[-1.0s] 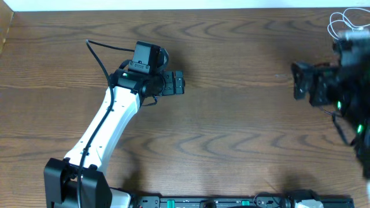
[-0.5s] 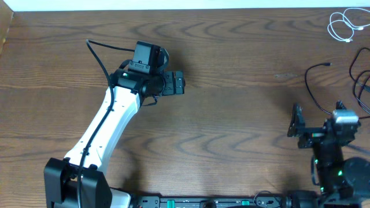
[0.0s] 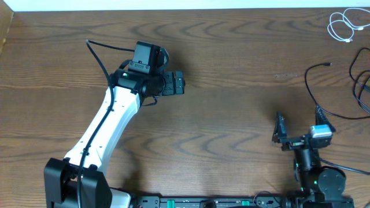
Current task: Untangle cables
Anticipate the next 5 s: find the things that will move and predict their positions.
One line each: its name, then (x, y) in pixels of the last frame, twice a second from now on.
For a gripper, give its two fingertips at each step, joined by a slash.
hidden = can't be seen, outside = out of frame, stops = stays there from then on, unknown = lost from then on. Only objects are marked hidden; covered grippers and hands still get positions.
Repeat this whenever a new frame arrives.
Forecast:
robot's left gripper: (157, 86)/(183, 83) (157, 86)/(183, 83) (157, 86)/(183, 83) (144, 93)/(171, 91) (118, 82)/(150, 77) (94, 95)/(126, 90) (93, 113)/(125, 108) (99, 119)/(129, 115) stops
robot's right gripper: (278, 112)/(313, 108) (272, 118)/(304, 114) stops

